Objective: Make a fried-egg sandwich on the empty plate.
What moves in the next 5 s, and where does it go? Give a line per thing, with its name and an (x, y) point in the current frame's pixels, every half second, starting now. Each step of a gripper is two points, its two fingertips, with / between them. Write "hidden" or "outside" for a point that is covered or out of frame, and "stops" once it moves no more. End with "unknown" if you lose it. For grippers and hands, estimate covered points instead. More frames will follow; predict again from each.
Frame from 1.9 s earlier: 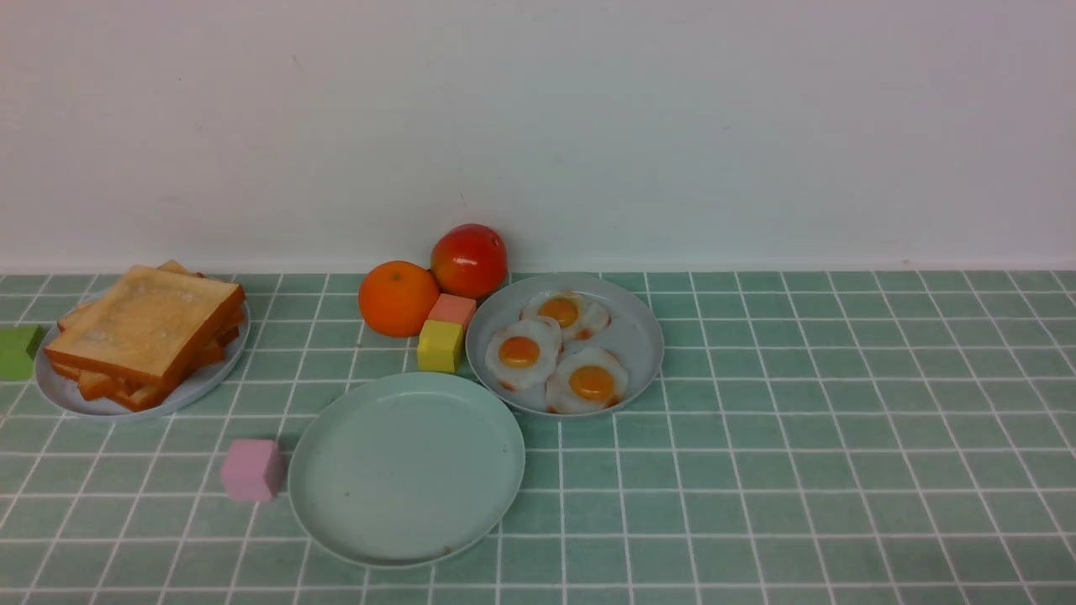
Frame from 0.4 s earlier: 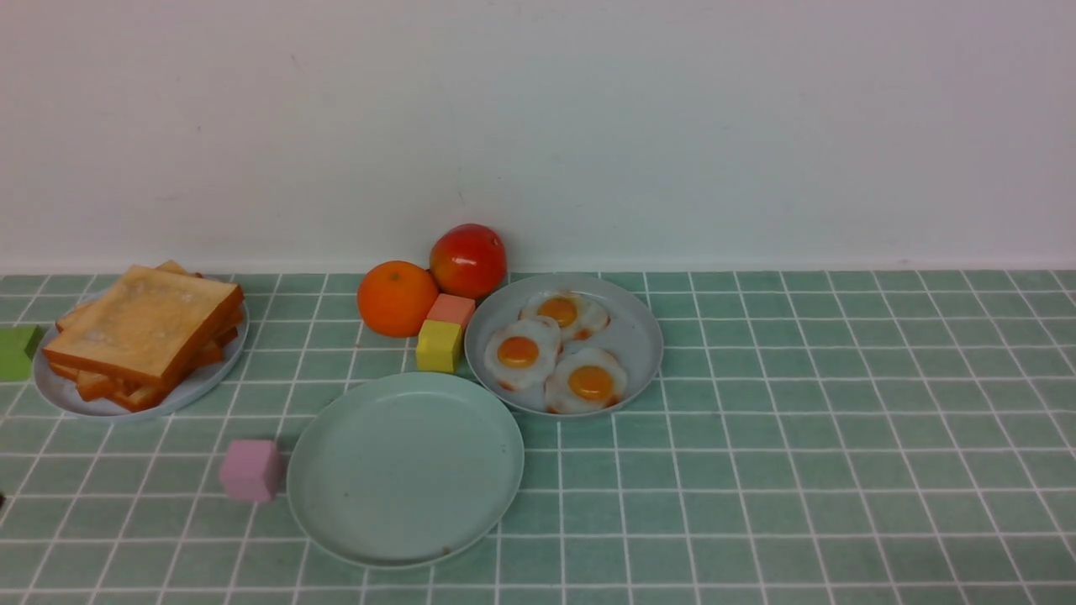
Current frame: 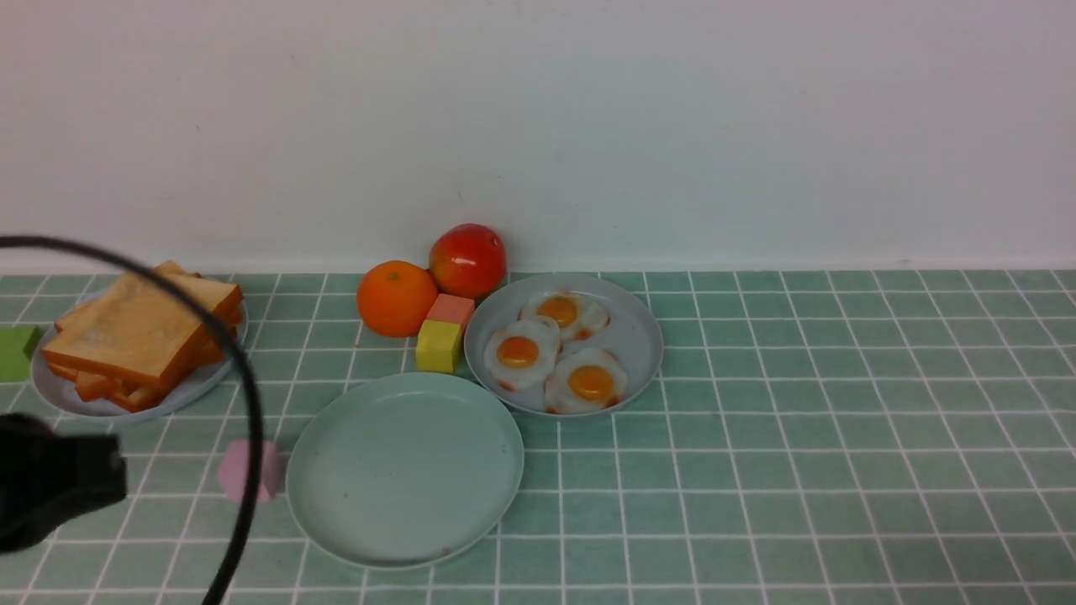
toast slice: (146, 323) (146, 323) (146, 323) (144, 333) (140, 329) (136, 326) (136, 326) (136, 326) (129, 314) (123, 302) (269, 355)
robot's left gripper: (105, 481)/(105, 481) (153, 390)/(153, 390) (167, 315)/(208, 326) (184, 354)/(209, 360) (178, 335)/(178, 335) (161, 308)/(191, 319) (148, 309)/(201, 329) (152, 319)/(202, 337) (161, 327)/(191, 338) (148, 288)/(159, 291) (299, 316)/(310, 322)

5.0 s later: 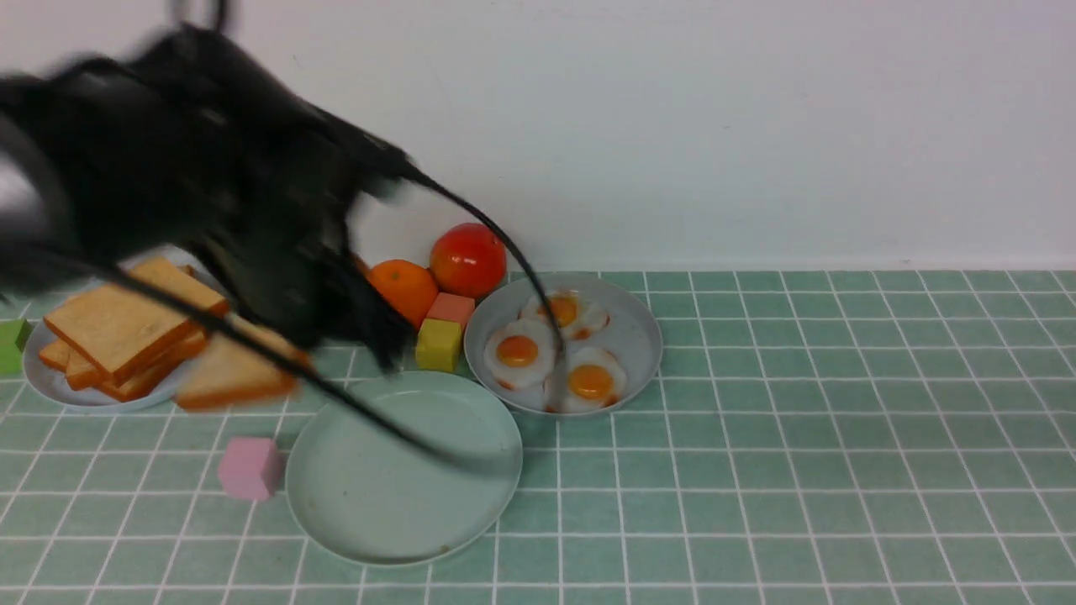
toast slice: (269, 355) (398, 455) (419, 465) stops
robot's left gripper: (299, 316)/(310, 322) (444, 448)/(452, 456) (441, 417)/(484, 457) (424, 275)/(436, 279) (144, 481)/(145, 482) (108, 483)/(108, 483) stops
robot's right gripper: outside outside outside (926, 468)/(961, 446) (703, 396)/(713, 395) (579, 329)/(613, 336) (537, 324)/(570, 332) (532, 329)/(564, 339) (532, 325)/(563, 336) (525, 336)/(548, 341) (536, 339)/(544, 340)

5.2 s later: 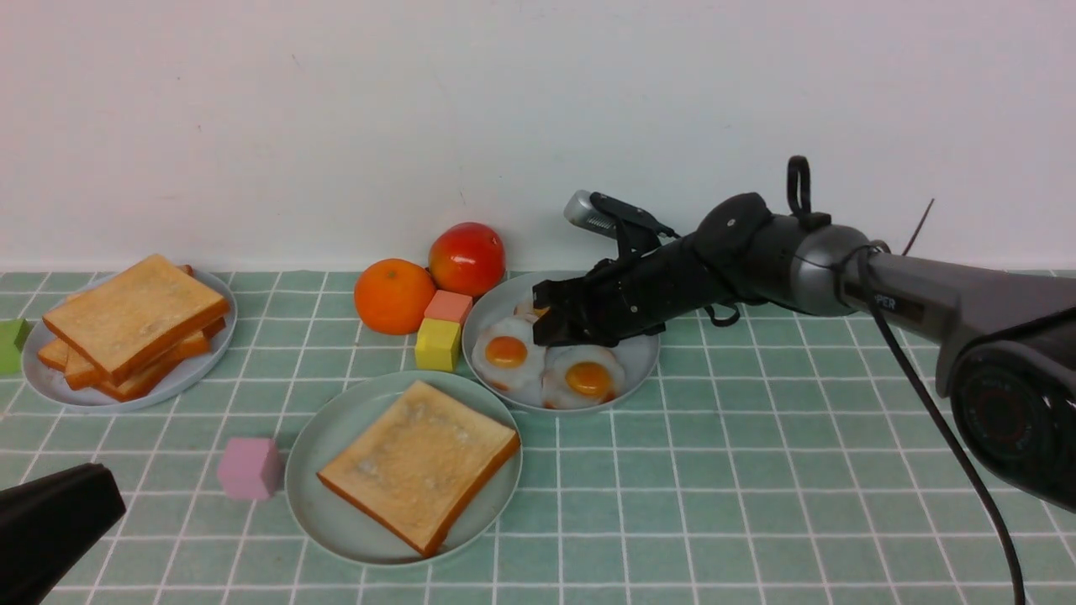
fried egg: (509, 353) (471, 381) (432, 410) (414, 436) (417, 449) stops
toast slice: (136, 314) (136, 314) (136, 314) (136, 314) (136, 314) (136, 314) (136, 314) (136, 314) (133, 314) (120, 311) (106, 309)
robot's left gripper: (106, 485)/(108, 486) (93, 508)/(96, 509) (83, 499)/(87, 501) (83, 499)/(88, 501) (85, 502)/(93, 505) (217, 517)/(221, 518) (236, 351)/(236, 351) (116, 312)/(136, 320) (119, 336)/(169, 364) (121, 341)/(149, 359) (109, 332)/(119, 338)
robot's right gripper: (536, 337)/(544, 339) (538, 259)/(547, 259) (444, 397)/(454, 395) (435, 416)/(452, 417) (490, 359)/(519, 356) (823, 280)/(825, 280) outside outside outside outside outside

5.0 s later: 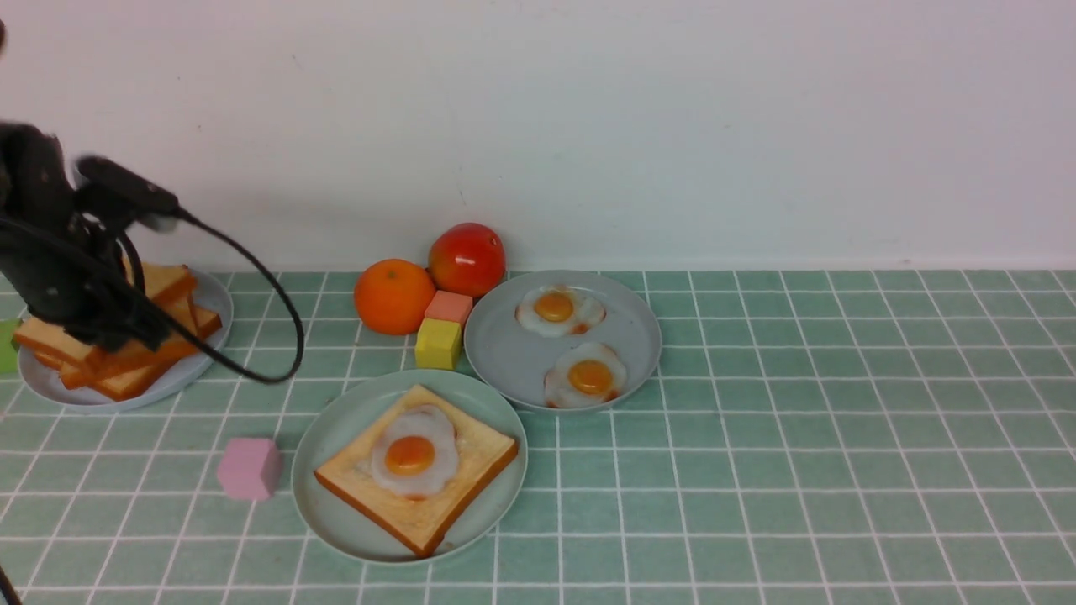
toast slice: (106, 309) (224, 292) (419, 444) (423, 449) stops
robot's left gripper: (109, 332)/(119, 338) (250, 346)/(264, 353) (421, 472)/(431, 482) (442, 488)/(452, 497) (423, 473)/(457, 502) (447, 443)/(481, 466) (284, 453)/(284, 453) (117, 523)/(118, 523) stops

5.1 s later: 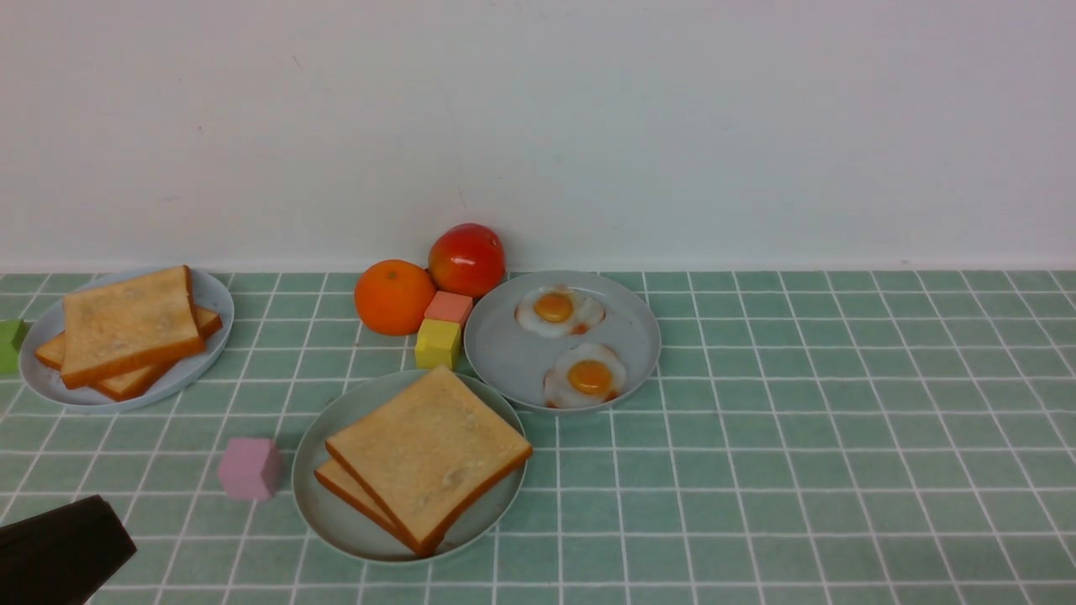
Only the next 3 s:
robot's left gripper: (116, 522)/(118, 525) (115, 521)/(119, 526) (116, 527)/(120, 533) outside outside stops

